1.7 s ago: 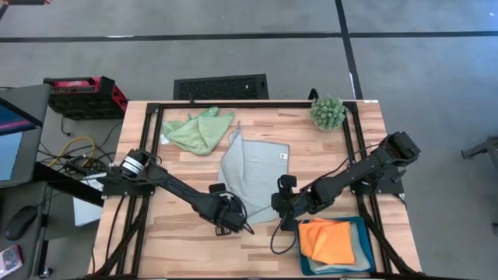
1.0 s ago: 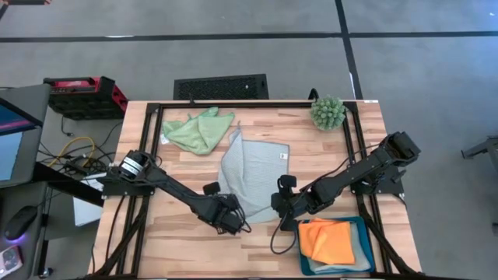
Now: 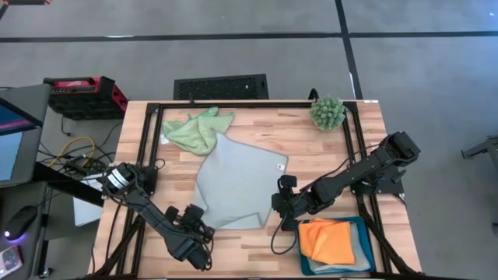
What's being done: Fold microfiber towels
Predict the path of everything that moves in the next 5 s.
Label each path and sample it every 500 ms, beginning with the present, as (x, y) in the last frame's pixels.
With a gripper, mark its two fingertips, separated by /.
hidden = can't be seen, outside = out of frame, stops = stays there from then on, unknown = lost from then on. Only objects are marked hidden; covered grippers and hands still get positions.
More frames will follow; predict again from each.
robot's left gripper: (194, 216)/(194, 216) (191, 216)/(195, 219) (192, 227)/(197, 231) (193, 229)/(198, 233) stops
robot's right gripper: (275, 209)/(275, 199) (270, 218)/(269, 208) (263, 221)/(262, 211) (259, 226)/(258, 216) (261, 239)/(258, 229) (258, 238)/(257, 228) (256, 234)/(257, 224) (258, 233)/(259, 224) (257, 236)/(259, 226) (257, 238)/(258, 229) (255, 238)/(256, 229)

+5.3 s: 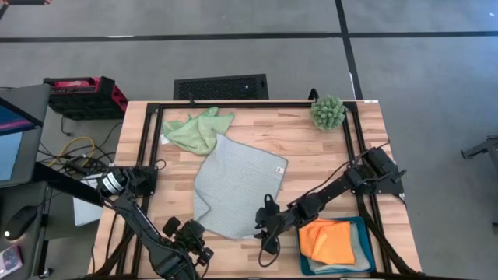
light grey microfiber towel: (237, 188) (237, 188) (237, 188) (237, 188) (237, 188) (237, 188) (237, 188) (237, 188) (238, 185) (242, 177) (243, 173)
robot's left gripper: (196, 230)/(201, 234) (197, 230)/(201, 234) (200, 224)/(204, 229) (208, 211)/(213, 215) (210, 207)/(214, 211) (208, 204)/(212, 208) (208, 204)/(212, 207) (210, 205)/(210, 205) (197, 194)/(197, 194) (206, 168)/(206, 168) (211, 145)/(211, 145)
robot's right gripper: (255, 237)/(256, 228) (256, 236)/(256, 232) (256, 235)/(256, 235) (256, 235)/(256, 235) (257, 236)/(257, 235) (257, 238)/(257, 237) (257, 237)/(257, 237) (257, 237)/(257, 237) (260, 224)/(260, 223) (278, 187)/(278, 187) (285, 169)/(286, 169)

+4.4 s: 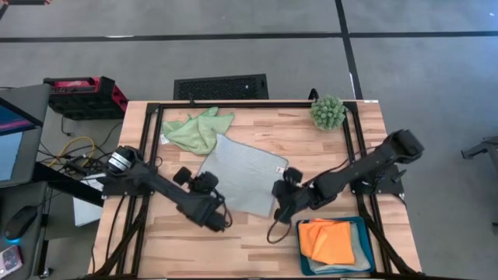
light grey microfiber towel: (241, 177) (243, 173) (244, 170) (246, 167) (246, 167) (246, 167) (246, 167) (246, 167) (246, 167) (247, 167) (251, 168)
robot's left gripper: (204, 175)/(204, 175) (209, 147)/(209, 147) (215, 138)/(215, 138) (216, 133)/(218, 135) (216, 152)/(219, 157) (204, 173)/(205, 179) (202, 173)/(201, 178) (202, 172)/(201, 177) (207, 170)/(206, 175) (207, 173)/(207, 174) (229, 169)/(229, 169)
robot's right gripper: (274, 194)/(274, 193) (285, 171)/(285, 171) (288, 162)/(289, 162) (287, 158)/(289, 155) (286, 158)/(292, 150) (286, 161)/(292, 152) stops

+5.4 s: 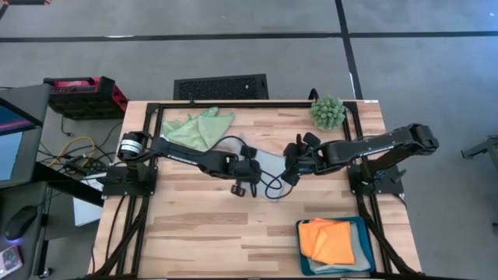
robot's left gripper: (254, 171)/(254, 171) (268, 176)/(268, 176) (269, 182)/(269, 182) (271, 180)/(270, 184) (258, 167)/(257, 173) (246, 172)/(244, 178) (252, 170)/(251, 176) (248, 173)/(246, 178) (249, 187)/(248, 193) (254, 197)/(252, 203) (255, 189)/(254, 195)
robot's right gripper: (286, 160)/(292, 150) (290, 159)/(295, 150) (290, 159)/(295, 150) (290, 159)/(295, 150) (290, 165)/(294, 155) (277, 189)/(278, 178) (272, 197)/(273, 187) (277, 196)/(280, 186) (283, 189)/(286, 180) (286, 177)/(290, 168) (284, 176)/(287, 167)

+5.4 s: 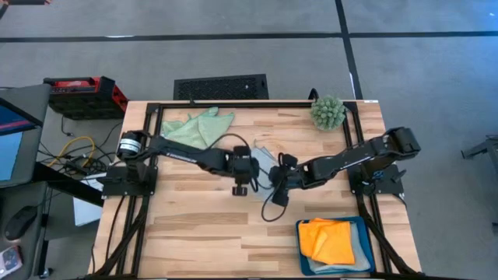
light grey microfiber towel: (259, 173) (260, 173) (261, 174) (261, 175) (262, 177) (262, 178) (262, 178) (262, 178) (266, 179) (283, 182) (302, 196)
robot's left gripper: (250, 169)/(250, 175) (244, 164)/(244, 170) (240, 171)/(240, 176) (242, 184)/(241, 189) (247, 184)/(247, 190) (245, 192)/(243, 198) (245, 193)/(243, 199) (245, 194)/(244, 200) (251, 190)/(251, 190) (268, 188)/(268, 189) (284, 203)/(284, 203)
robot's right gripper: (271, 185)/(274, 175) (270, 196)/(272, 186) (275, 193)/(276, 184) (284, 185)/(287, 175) (281, 190)/(282, 179) (281, 201)/(279, 191) (281, 201)/(280, 190) (282, 200)/(281, 190) (287, 191)/(287, 190) (302, 186)/(302, 185) (324, 205)/(324, 204)

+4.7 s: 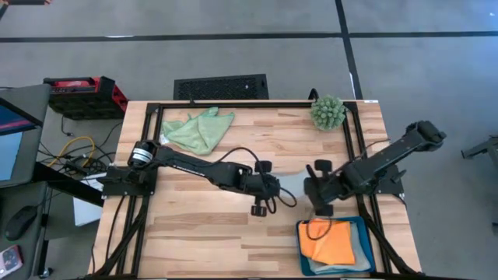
light grey microfiber towel: (289, 184) (310, 204) (321, 215) (329, 219) (328, 228) (328, 235) (329, 239) (330, 243) (332, 247) stops
robot's left gripper: (274, 192)/(274, 192) (290, 208)/(290, 208) (300, 218)/(300, 218) (313, 225)/(313, 225) (309, 237)/(309, 237) (304, 246)/(304, 246) (305, 256)/(305, 256) (310, 261)/(310, 261) (312, 262)/(312, 262) (312, 257)/(309, 265) (300, 235)/(297, 245)
robot's right gripper: (312, 190)/(312, 189) (331, 211)/(331, 210) (342, 220)/(342, 220) (353, 228)/(353, 227) (355, 241)/(355, 240) (351, 260)/(351, 259) (354, 267)/(354, 266) (359, 274)/(359, 273) (360, 275)/(359, 271) (359, 275)/(358, 266) (353, 274)/(349, 261)

